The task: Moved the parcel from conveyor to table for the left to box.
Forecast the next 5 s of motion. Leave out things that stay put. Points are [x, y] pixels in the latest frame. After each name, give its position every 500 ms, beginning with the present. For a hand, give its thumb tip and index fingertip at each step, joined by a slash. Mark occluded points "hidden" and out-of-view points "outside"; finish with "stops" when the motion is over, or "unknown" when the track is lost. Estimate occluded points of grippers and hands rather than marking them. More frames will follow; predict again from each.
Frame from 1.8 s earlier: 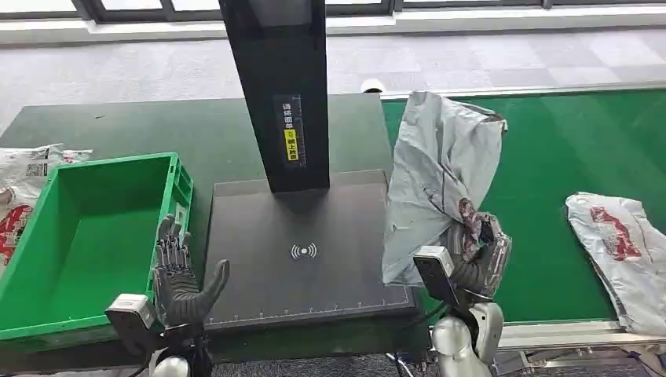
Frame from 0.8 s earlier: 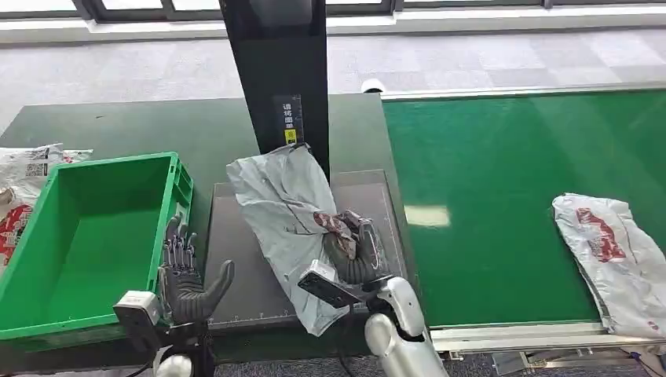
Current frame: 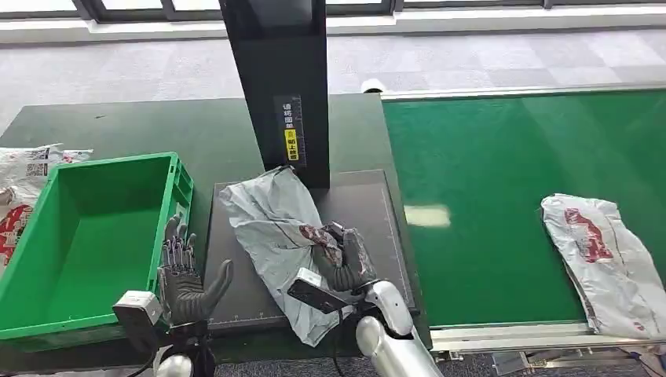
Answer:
grey mailer parcel with red print: [285, 250] [287, 260] [291, 265] [292, 264] [292, 264] [292, 264] [303, 266] [306, 266] [305, 265] [292, 262] [244, 253]
grey mailer parcel with bold red print: [605, 265] [598, 265] [592, 265] [585, 266] [576, 266] [568, 266] [560, 266] [553, 267] [545, 267] [537, 268] [529, 268]
left robot hand: [229, 261]/[174, 217] [228, 260]/[173, 217] [230, 260]/[175, 217] [251, 263]/[200, 217] [292, 269]/[252, 217] [334, 276]/[305, 218] [344, 266]/[333, 225] [344, 262]/[338, 226] [343, 262]/[338, 227] [329, 257]/[323, 229] [279, 238]/[269, 228]
right robot hand: [316, 247]/[330, 226] [307, 251]/[330, 204] [303, 251]/[350, 173] [313, 246]/[373, 163] [331, 240]/[404, 157] [348, 234]/[435, 150] [361, 232]/[453, 150] [362, 232]/[456, 150] [362, 233]/[456, 151] [365, 237]/[460, 155] [374, 248]/[470, 168]

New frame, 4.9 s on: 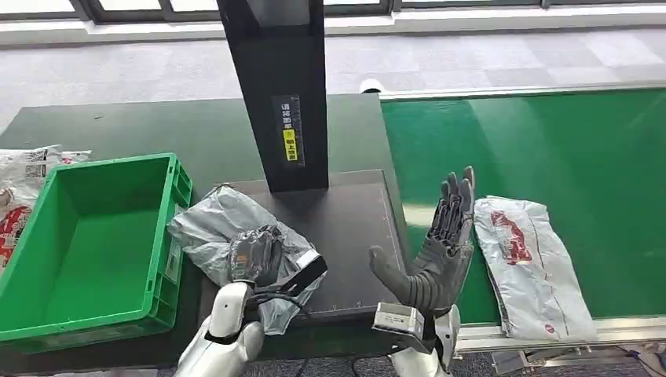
grey mailer parcel with red print: [245, 253] [239, 254] [212, 239] [90, 210] [47, 245] stops
grey mailer parcel with bold red print: [531, 268] [523, 268] [515, 269] [508, 270] [501, 270] [493, 271] [485, 271] [479, 272] [470, 272] [463, 272] [459, 271]
white mailer parcel with faded red print: hidden hidden hidden hidden hidden hidden hidden [664, 184] [663, 191] [662, 197] [661, 204]
left robot hand: [281, 237]/[271, 227] [273, 241]/[262, 230] [213, 211]/[199, 201] [57, 195]/[39, 180] [0, 224]/[0, 203] stops

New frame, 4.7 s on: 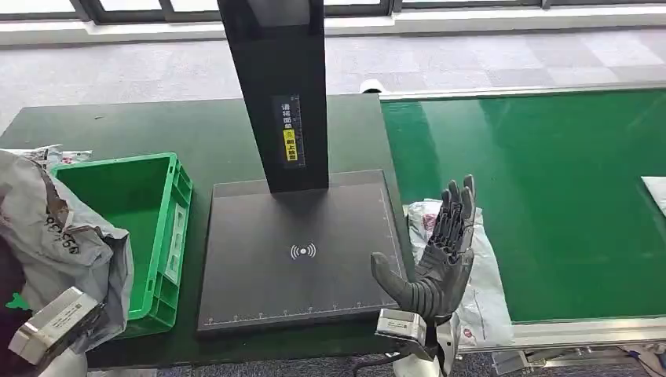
grey mailer parcel with red print: [43, 246] [43, 246] [63, 221] [81, 222] [90, 230] [92, 230] [92, 230] [127, 237] [138, 238] stops
white mailer parcel with faded red print: [662, 200] [661, 206] [660, 214] [660, 221] [659, 228] [659, 235] [658, 240] [657, 244] [653, 246] [647, 246] [641, 247]
left robot hand: [0, 227]/[0, 206] [0, 227]/[0, 206] [16, 200]/[7, 185] [53, 193]/[33, 183] [76, 196]/[50, 188] [79, 196]/[53, 188] [79, 196]/[53, 188] [82, 199]/[27, 167] [79, 211]/[0, 201] [78, 210]/[0, 201] [20, 212]/[0, 211]
right robot hand: [376, 254]/[469, 175] [376, 254]/[469, 175] [379, 262]/[472, 185] [382, 268]/[474, 193] [384, 271]/[476, 197] [384, 272]/[476, 198] [385, 272]/[476, 198] [386, 270]/[478, 197] [386, 268]/[478, 195] [384, 265]/[476, 192] [433, 249]/[511, 204]

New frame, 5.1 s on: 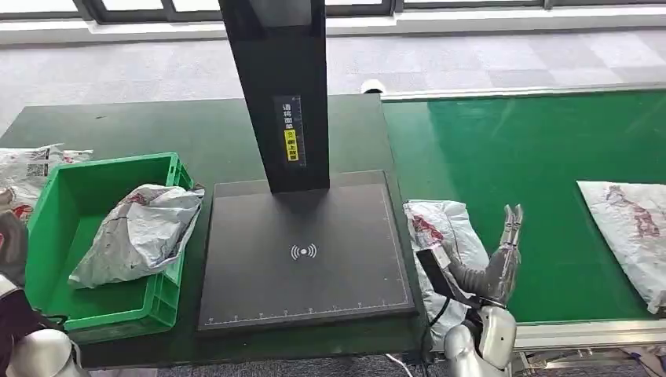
grey mailer parcel with bold red print: [456, 271] [456, 271] [456, 271] [456, 271] [455, 271] [451, 272] [446, 273] [446, 273] [439, 198] [418, 182] [379, 210]
white mailer parcel with faded red print: [640, 247] [633, 247] [625, 247] [618, 247] [611, 248] [603, 248] [595, 248] [590, 249] [585, 249] [580, 250] [573, 250]
right robot hand: [442, 246]/[518, 206] [444, 253]/[523, 216] [448, 255]/[524, 224] [445, 276]/[508, 246] [441, 287]/[492, 261] [441, 281]/[475, 263] [442, 277]/[461, 261] [442, 277]/[462, 260] [460, 229]/[489, 215] [445, 222]/[479, 205] [400, 239]/[432, 205]

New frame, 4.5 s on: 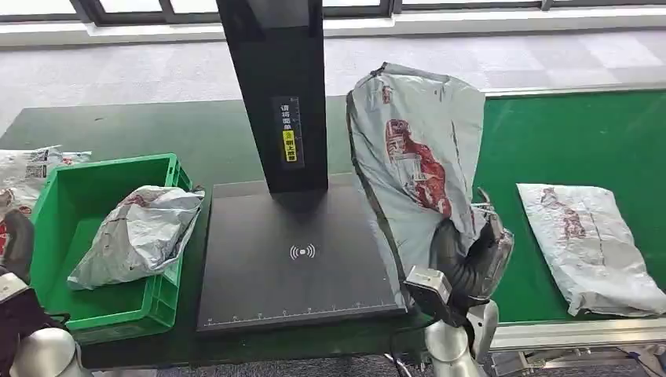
grey mailer parcel with bold red print: [418, 182] [379, 210] [340, 238] [309, 261] [308, 266] [308, 269] [308, 269] [308, 269] [308, 269] [310, 271] [313, 273]
white mailer parcel with faded red print: [580, 250] [573, 250] [567, 251] [561, 251] [554, 251] [547, 251] [539, 251] [532, 252] [526, 252] [519, 253] [513, 253]
left robot hand: [14, 210]/[0, 211] [20, 209]/[0, 207] [26, 207]/[0, 202] [32, 206]/[0, 197] [37, 206]/[0, 194] [41, 205]/[0, 192] [95, 201]/[28, 173] [233, 217]/[156, 158] [328, 261]/[298, 190] [339, 287]/[324, 223] [335, 295]/[334, 242]
right robot hand: [445, 222]/[479, 205] [400, 239]/[432, 205] [354, 257]/[385, 205] [319, 269]/[352, 203] [325, 262]/[372, 191] [332, 255]/[389, 182] [353, 243]/[425, 171] [379, 232]/[471, 159] [383, 231]/[476, 161] stops

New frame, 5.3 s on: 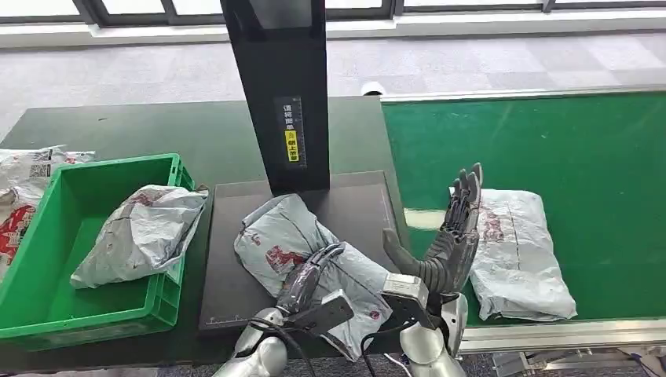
grey mailer parcel with bold red print: [315, 273] [304, 265] [239, 220] [123, 205] [83, 206] [127, 206] [132, 211] [116, 232] [105, 246] stops
white mailer parcel with faded red print: [510, 254] [501, 254] [494, 254] [487, 255] [478, 255] [471, 255] [464, 255] [457, 256] [452, 256] [448, 257] [445, 257]
left robot hand: [335, 292]/[342, 246] [328, 282]/[325, 254] [280, 241]/[269, 221] [140, 219]/[108, 215] [83, 210]/[41, 211] [134, 202]/[101, 194] [137, 200]/[105, 197] [112, 199]/[45, 190] [50, 220]/[3, 208] [12, 251]/[0, 243] [4, 280]/[0, 274]
right robot hand: [387, 230]/[479, 164] [390, 230]/[482, 166] [395, 232]/[486, 170] [403, 232]/[496, 173] [412, 236]/[509, 178] [418, 243]/[517, 185] [419, 246]/[518, 187] [429, 245]/[526, 191] [453, 240]/[542, 199] [463, 244]/[539, 214] [459, 256]/[521, 232]

